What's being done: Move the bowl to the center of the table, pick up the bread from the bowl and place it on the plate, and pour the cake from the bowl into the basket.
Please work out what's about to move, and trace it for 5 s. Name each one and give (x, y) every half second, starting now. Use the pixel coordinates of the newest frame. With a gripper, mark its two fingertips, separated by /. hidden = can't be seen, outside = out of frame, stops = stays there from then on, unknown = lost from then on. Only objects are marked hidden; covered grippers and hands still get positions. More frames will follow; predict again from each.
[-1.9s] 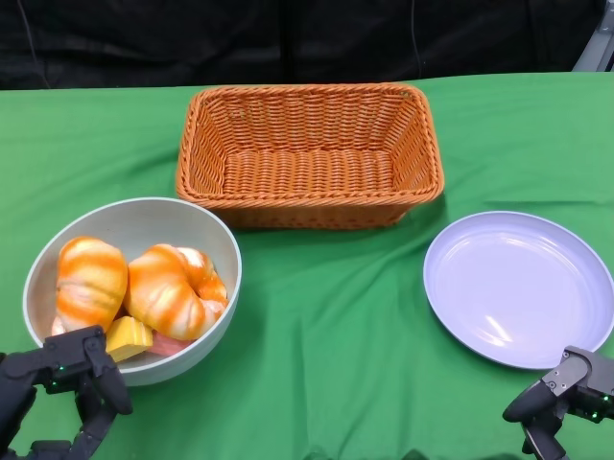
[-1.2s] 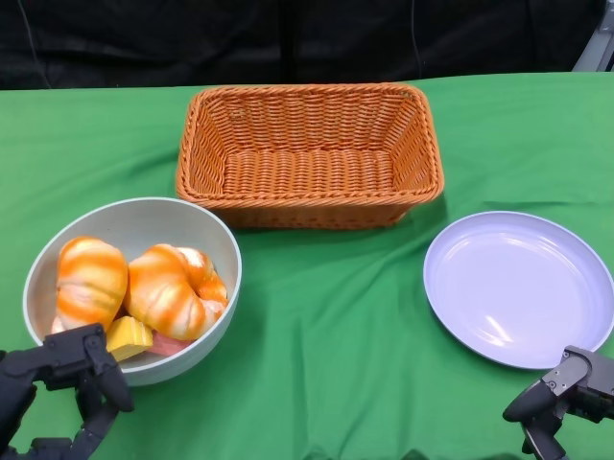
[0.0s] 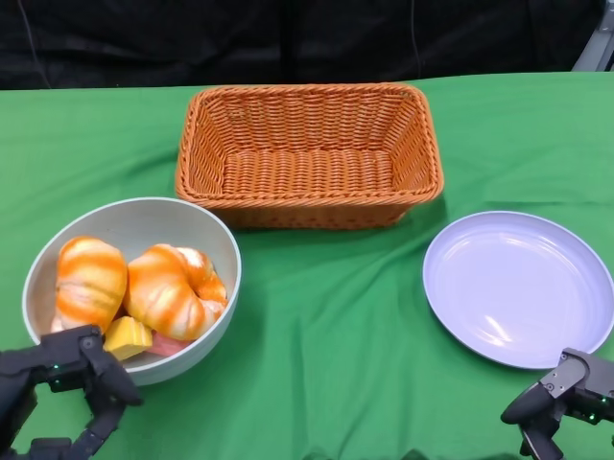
gray bowl: (132, 290) (132, 290) (132, 290) (132, 290) (132, 290) (132, 290) (132, 290) (136, 291) (147, 294) (172, 300) (212, 309)
curved croissant: (176, 291) (176, 291) (176, 291) (176, 291) (176, 291) (176, 291) (176, 291) (178, 293) (188, 298) (213, 304) (252, 313)
plump croissant: (89, 292) (89, 292) (89, 292) (89, 292) (89, 292) (89, 292) (89, 292) (93, 293) (104, 295) (129, 299) (168, 309)
yellow cake slice: (114, 343) (114, 343) (114, 343) (114, 343) (114, 343) (114, 343) (114, 343) (117, 345) (128, 349) (151, 354) (191, 365)
left gripper: (122, 402)/(140, 402) (117, 363)/(143, 298) (67, 258)/(91, 179) (13, 192)/(23, 125) (8, 205)/(2, 172) (11, 246)/(0, 220) (39, 246)/(31, 229) (62, 247)/(55, 235) (77, 248)/(70, 237) (98, 249)/(94, 242) (131, 255)/(128, 252)
right gripper: (524, 426)/(502, 418) (509, 430)/(486, 421) (508, 426)/(484, 417) (503, 428)/(482, 418) (491, 436)/(471, 427) (490, 439)/(470, 431) (490, 438)/(469, 429) stops

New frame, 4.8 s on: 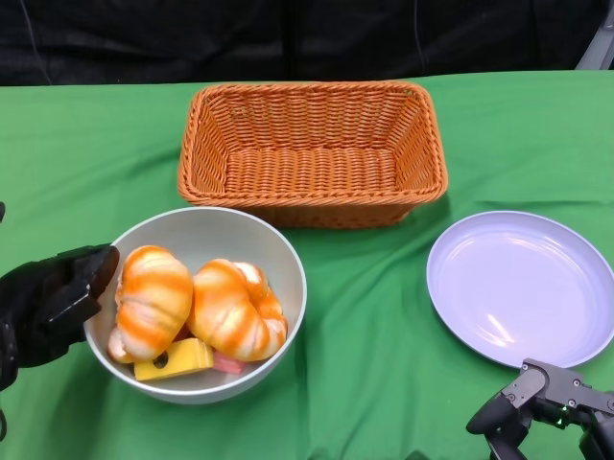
gray bowl: (196, 305) (237, 316) (276, 326) (302, 329) (323, 332) stops
curved croissant: (236, 310) (277, 318) (314, 326) (339, 329) (360, 332) stops
plump croissant: (152, 303) (193, 318) (230, 330) (255, 334) (275, 336) stops
yellow cake slice: (173, 359) (217, 373) (258, 384) (284, 389) (305, 392) stops
left gripper: (116, 249)/(113, 246) (153, 262)/(151, 262) (185, 273)/(184, 273) (201, 272)/(203, 267) (203, 267)/(205, 252) (151, 272)/(150, 232) (106, 310)/(115, 261) (104, 321)/(124, 315) (115, 325)/(138, 323) (118, 321)/(140, 317) (117, 320)/(139, 317)
right gripper: (488, 437)/(467, 428) (483, 437)/(462, 429) (479, 437)/(458, 429) (478, 436)/(457, 429) (477, 436)/(456, 429) (482, 437)/(461, 430) (486, 439)/(465, 417) (451, 435)/(430, 345) (400, 377)/(390, 264) (370, 342)/(361, 248) (357, 346)/(341, 262)

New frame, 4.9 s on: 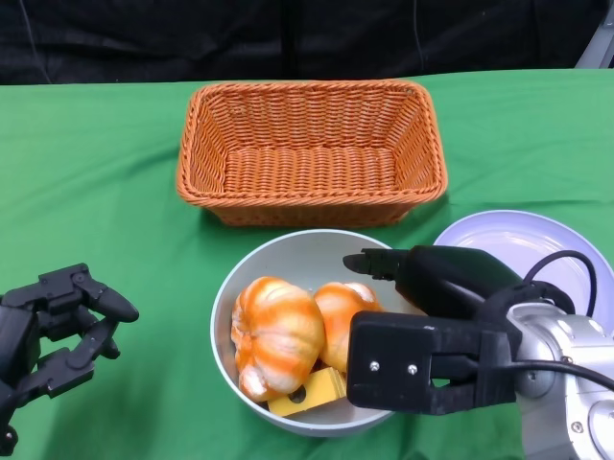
gray bowl: (323, 332) (329, 330) (334, 329) stops
curved croissant: (360, 332) (361, 330) (362, 329) (363, 312) (364, 284) (364, 256) (419, 242) (504, 242) (528, 251) (518, 265) (509, 287)
yellow cake slice: (305, 392) hidden hidden hidden hidden (326, 385) stops
left gripper: (116, 320)/(138, 316) (120, 322)/(141, 319) (124, 324)/(145, 322) (126, 325)/(145, 323) (126, 326)/(145, 324) (126, 327)/(144, 325) (126, 328)/(143, 325) stops
right gripper: (360, 345)/(343, 261) (348, 351)/(330, 269) (336, 357)/(317, 277) (333, 344)/(315, 265) (337, 320)/(321, 241) (340, 295)/(327, 218) (395, 282)/(382, 205) (480, 278)/(475, 206) (505, 284)/(505, 215) (498, 294)/(498, 231) (488, 302)/(490, 245)

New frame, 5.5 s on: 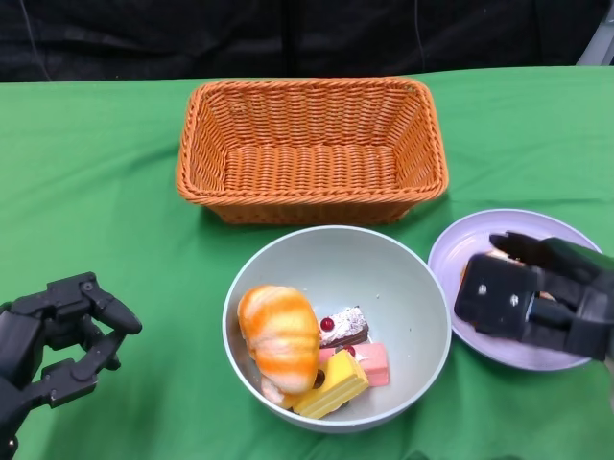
plump croissant: (278, 343) (278, 343) (278, 343) (278, 343) (278, 343) (278, 343) (278, 343) (274, 348) (281, 342) (309, 304) (345, 251)
left gripper: (124, 333)/(140, 330) (124, 333)/(140, 330) (131, 332)/(148, 330) (136, 333)/(151, 330) (139, 334)/(154, 330) (148, 335)/(159, 328) (152, 333)/(167, 319) (153, 336)/(161, 330) (144, 337)/(161, 334) (140, 334)/(161, 333) (139, 331)/(160, 330)
right gripper: (480, 305)/(489, 239) (407, 291)/(416, 162) (352, 377)/(292, 267) (344, 371)/(273, 283) (335, 352)/(261, 274) (328, 376)/(241, 304) (326, 394)/(237, 331) (312, 386)/(227, 342) (307, 376)/(234, 342) (326, 340)/(268, 297) (357, 287)/(316, 227)

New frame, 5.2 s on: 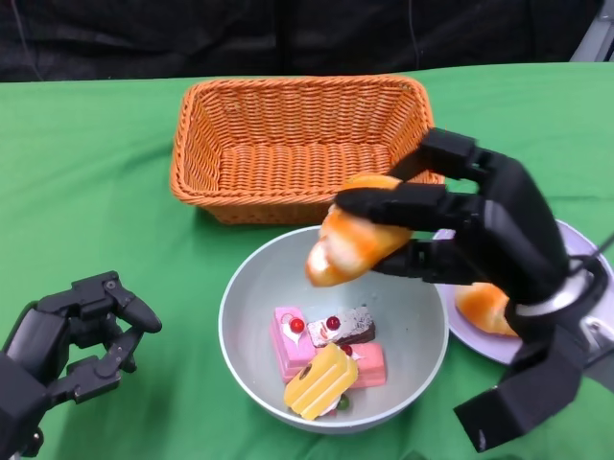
gray bowl: (336, 329) (336, 329) (336, 329) (336, 329) (336, 329) (336, 329) (336, 329) (324, 329) (312, 330) stops
curved croissant: (511, 292) (511, 292) (511, 292) (511, 292) (511, 292) (511, 292) (499, 290) (485, 301) (471, 311) stops
plump croissant: (360, 230) (479, 200) (546, 199) (600, 205) (604, 222) (586, 231) (555, 251) (539, 262) (522, 273) (515, 265) (514, 265)
lavender plate: (520, 289) (520, 289) (520, 289) (520, 289) (520, 289) (520, 289) (507, 287) (493, 294) (480, 301) stops
yellow cake slice: (322, 381) (322, 381) (322, 381) (322, 381) (322, 381) (322, 381) (322, 381) (314, 382) (305, 382) stops
left gripper: (139, 330)/(159, 329) (134, 327)/(153, 326) (130, 325)/(149, 324) (127, 322)/(146, 321) (128, 326)/(145, 324) (128, 328)/(144, 326) (128, 331)/(145, 329) (128, 331)/(145, 329) (129, 331)/(146, 329) (132, 332)/(149, 325) (143, 339)/(163, 308)
right gripper: (369, 265)/(335, 199) (479, 234)/(468, 172) (538, 229)/(539, 172) (585, 231)/(595, 178) (589, 244)/(601, 195) (568, 249)/(580, 198) (532, 275)/(540, 218) (524, 295)/(522, 238) (515, 316)/(504, 257) (518, 324)/(506, 254) (525, 351)/(529, 276)

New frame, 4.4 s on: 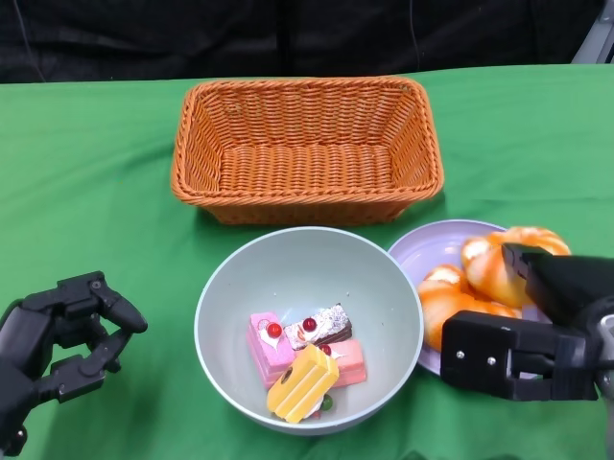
left gripper: (129, 331)/(146, 329) (141, 338)/(160, 311) (152, 345)/(174, 294) (175, 378)/(217, 307) (208, 417)/(273, 361) (224, 400)/(274, 384) (225, 396)/(268, 386) (226, 400)/(277, 380) (204, 398)/(276, 362) (160, 424)/(251, 379) (185, 423)/(261, 390)
right gripper: (516, 319)/(502, 249) (523, 346)/(525, 272) (530, 373)/(548, 294) (540, 391)/(570, 311) (543, 396)/(577, 316) (531, 400)/(564, 320) (527, 404)/(558, 325) (527, 404)/(556, 326) (525, 402)/(554, 325) stops

